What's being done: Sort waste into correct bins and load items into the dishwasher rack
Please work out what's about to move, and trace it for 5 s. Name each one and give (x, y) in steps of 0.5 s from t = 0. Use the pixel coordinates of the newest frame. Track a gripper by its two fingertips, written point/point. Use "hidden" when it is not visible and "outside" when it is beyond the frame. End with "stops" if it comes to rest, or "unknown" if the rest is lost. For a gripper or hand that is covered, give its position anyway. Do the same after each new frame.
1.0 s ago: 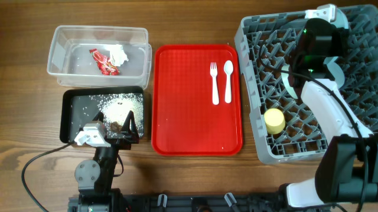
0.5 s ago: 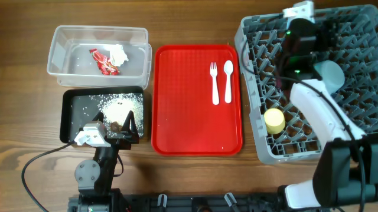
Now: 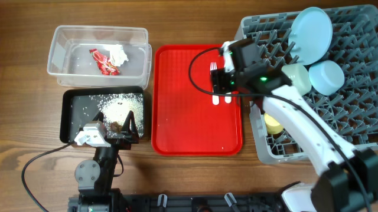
white plastic fork: (214, 83) (214, 83) (216, 82) (217, 81) (218, 84) (229, 77) (263, 66) hidden hidden hidden hidden
white plastic spoon: (228, 81) (228, 81) (228, 81) (228, 81) (228, 81) (228, 81) (228, 81) (228, 81) (226, 81) (225, 82) (258, 64)
robot's right gripper: (210, 79)/(231, 75) (206, 84)/(219, 82) (218, 80)/(218, 80) (212, 73)/(223, 70) (215, 83)/(217, 82) (223, 65)/(225, 65) (254, 62)/(263, 59) (213, 80)/(229, 76) (219, 82)/(226, 81) (219, 84)/(221, 84) (258, 54)/(261, 54)

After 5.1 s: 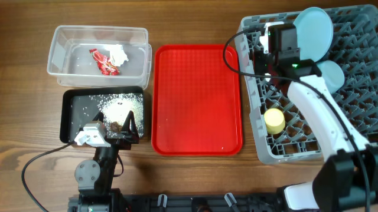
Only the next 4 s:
white plastic spoon: (266, 60) hidden (256, 75) stops
robot's right gripper: (265, 55)/(267, 55) (253, 50)/(279, 42) (265, 82)/(307, 63) (264, 84)/(305, 64) (272, 96)/(315, 80) (256, 115)/(291, 100) (254, 113)/(288, 100) (249, 116)/(281, 103) (249, 116)/(281, 103)

